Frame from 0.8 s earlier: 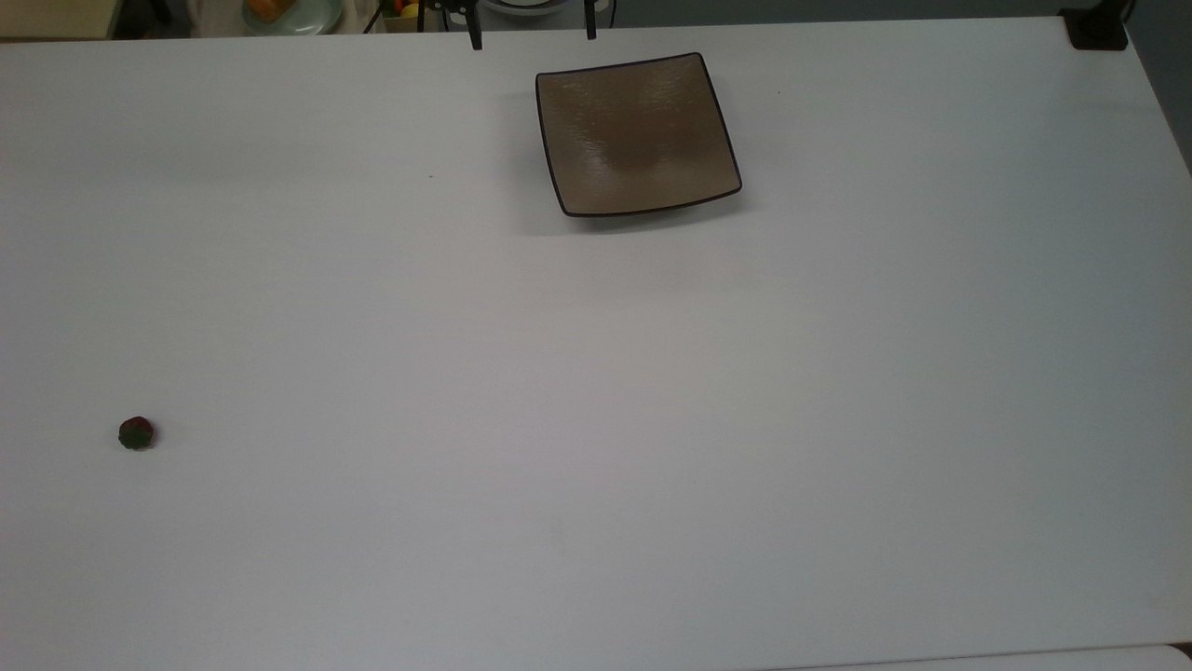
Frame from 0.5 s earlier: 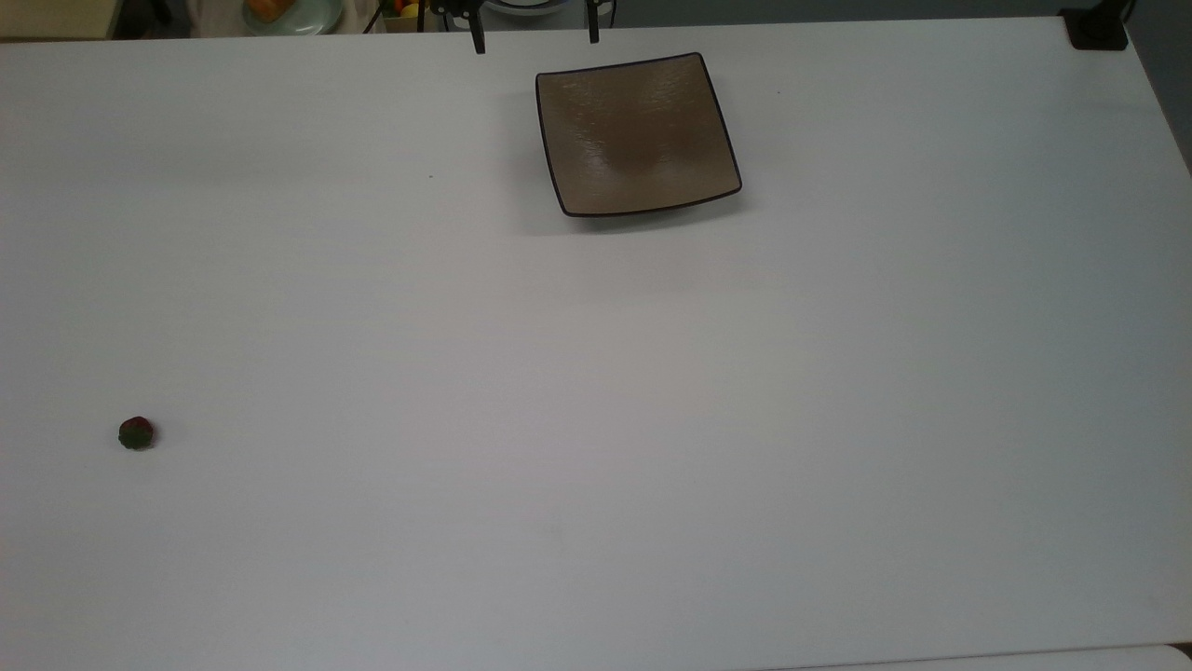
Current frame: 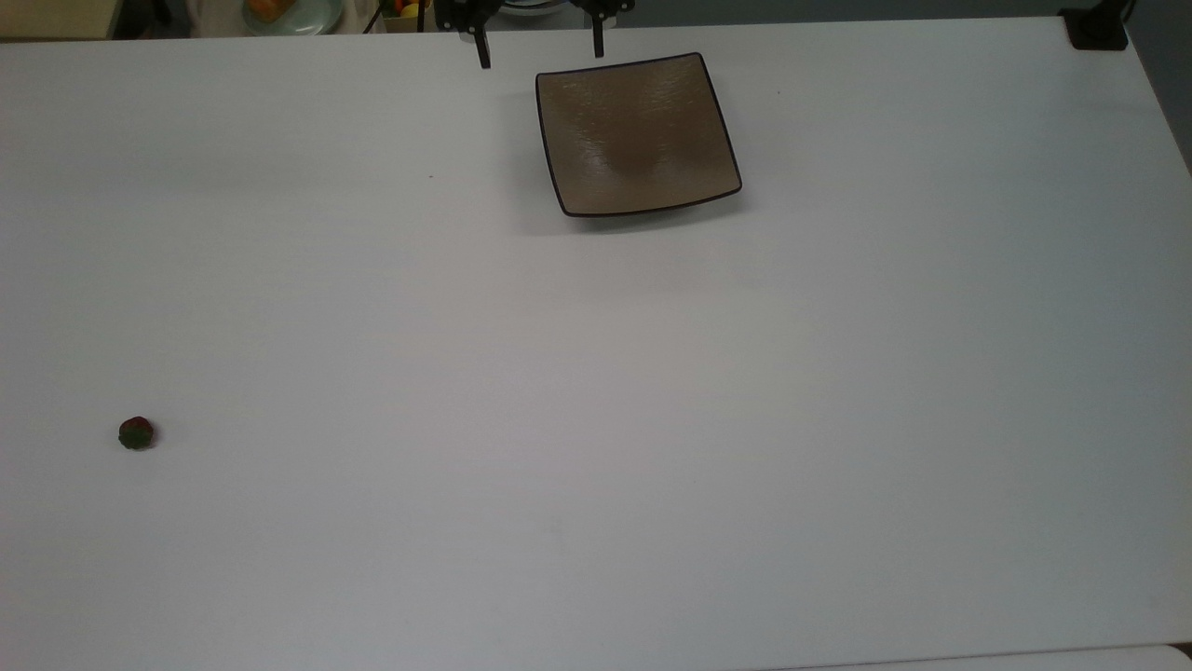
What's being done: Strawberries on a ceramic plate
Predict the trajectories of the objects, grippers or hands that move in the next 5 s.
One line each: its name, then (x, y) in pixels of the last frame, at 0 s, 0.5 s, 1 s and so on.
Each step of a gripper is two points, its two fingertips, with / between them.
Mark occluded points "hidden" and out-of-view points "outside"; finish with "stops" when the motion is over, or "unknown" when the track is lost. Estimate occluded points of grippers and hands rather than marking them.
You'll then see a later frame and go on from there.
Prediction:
red strawberry with green top: (136, 432) (136, 432) (136, 432) (136, 432) (136, 432) (136, 432) (136, 432) (135, 432) (128, 431) (121, 427) (193, 373)
gripper: (490, 60)/(592, 50) (482, 79)/(588, 69) (386, 111)/(494, 112) (236, 221)/(335, 239) (133, 307)/(222, 338) (87, 357)/(168, 392) (86, 404)/(163, 438) (96, 426)/(152, 450) (110, 437)/(136, 448) (101, 433)/(127, 444) (174, 383)/(202, 392)

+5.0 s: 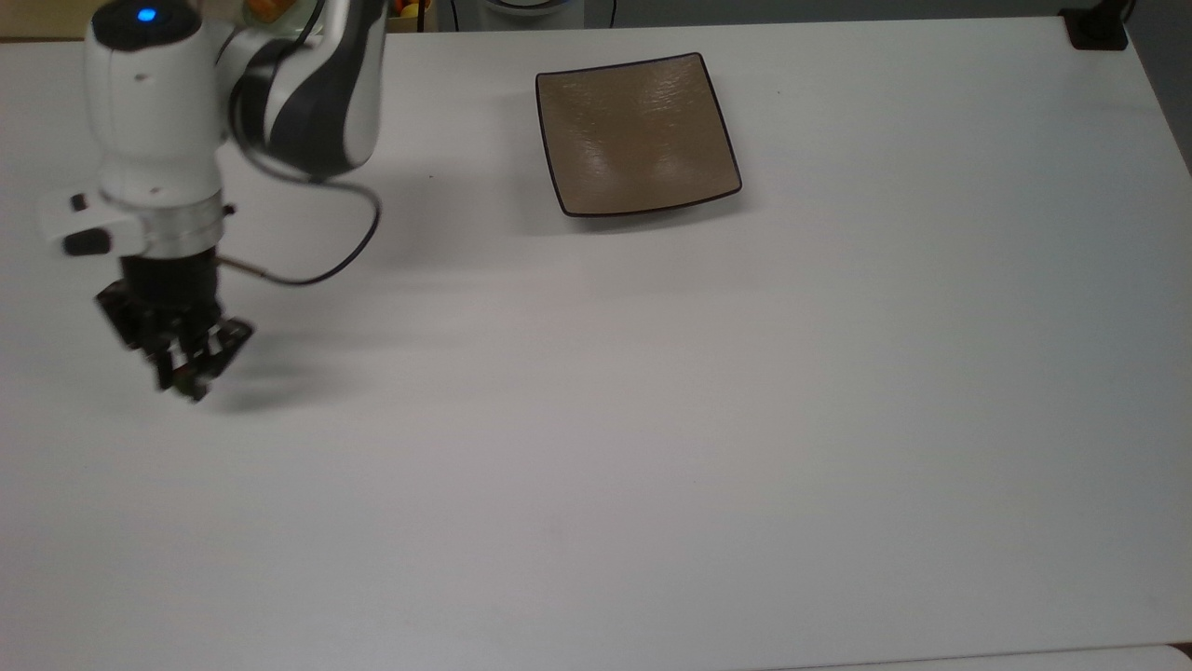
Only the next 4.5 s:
red strawberry with green top: (188, 378) (342, 219) (475, 100) (569, 71) hidden hidden (620, 136) stops
gripper: (170, 386)/(198, 395) (325, 235)/(355, 236) (461, 116)/(489, 110) (557, 88)/(582, 77) (606, 109)/(630, 101) (614, 147)/(640, 140) (595, 149)/(669, 130) (564, 71)/(656, 62) (512, 17)/(613, 13) (504, 47)/(607, 37)

